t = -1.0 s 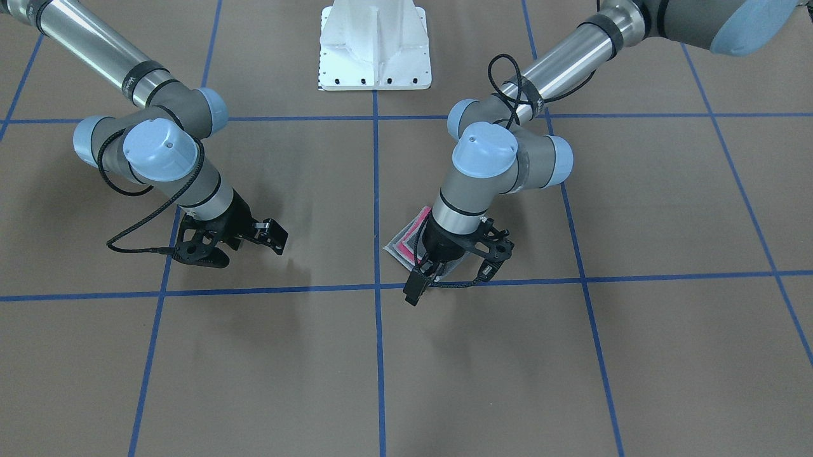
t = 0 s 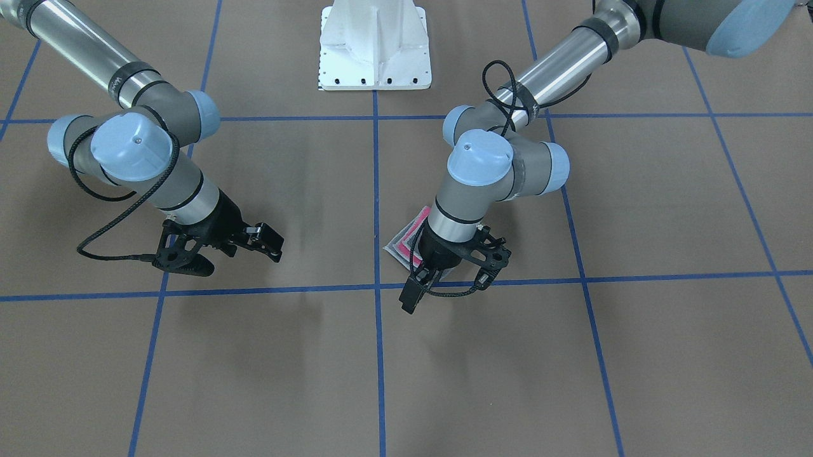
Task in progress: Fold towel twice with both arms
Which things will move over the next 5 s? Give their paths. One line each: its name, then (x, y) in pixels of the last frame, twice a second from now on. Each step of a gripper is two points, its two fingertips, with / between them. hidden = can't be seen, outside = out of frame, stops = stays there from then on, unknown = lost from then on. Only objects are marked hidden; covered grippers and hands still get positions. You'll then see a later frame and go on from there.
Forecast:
robot's left gripper: (432, 283)/(408, 311) (444, 292)/(418, 320) (531, 314)/(502, 343) (696, 313)/(656, 329) (809, 276)/(757, 271) outside outside outside outside outside outside
robot's right gripper: (278, 258)/(237, 254) (247, 267)/(203, 262) (167, 278)/(113, 274) (41, 263)/outside outside outside outside outside outside stops

